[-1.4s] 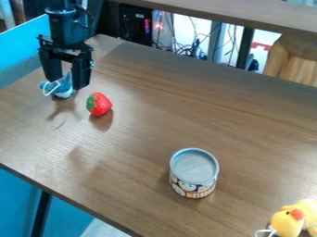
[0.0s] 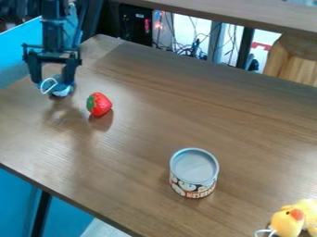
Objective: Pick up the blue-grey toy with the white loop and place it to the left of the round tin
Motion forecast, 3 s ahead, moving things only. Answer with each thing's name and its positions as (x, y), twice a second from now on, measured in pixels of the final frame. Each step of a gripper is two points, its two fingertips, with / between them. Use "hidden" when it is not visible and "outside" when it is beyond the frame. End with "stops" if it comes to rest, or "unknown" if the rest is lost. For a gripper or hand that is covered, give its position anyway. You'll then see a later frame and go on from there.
blue-grey plush toy with white loop: (59, 87) (57, 88) (57, 78) (64, 76) (91, 116) (104, 149) (110, 155)
black robot gripper: (37, 82)/(68, 84) (41, 96)/(67, 97) (44, 89)/(65, 93) (50, 87)/(68, 95) (69, 128)/(85, 137) (79, 156)/(94, 167) (78, 141)/(100, 158)

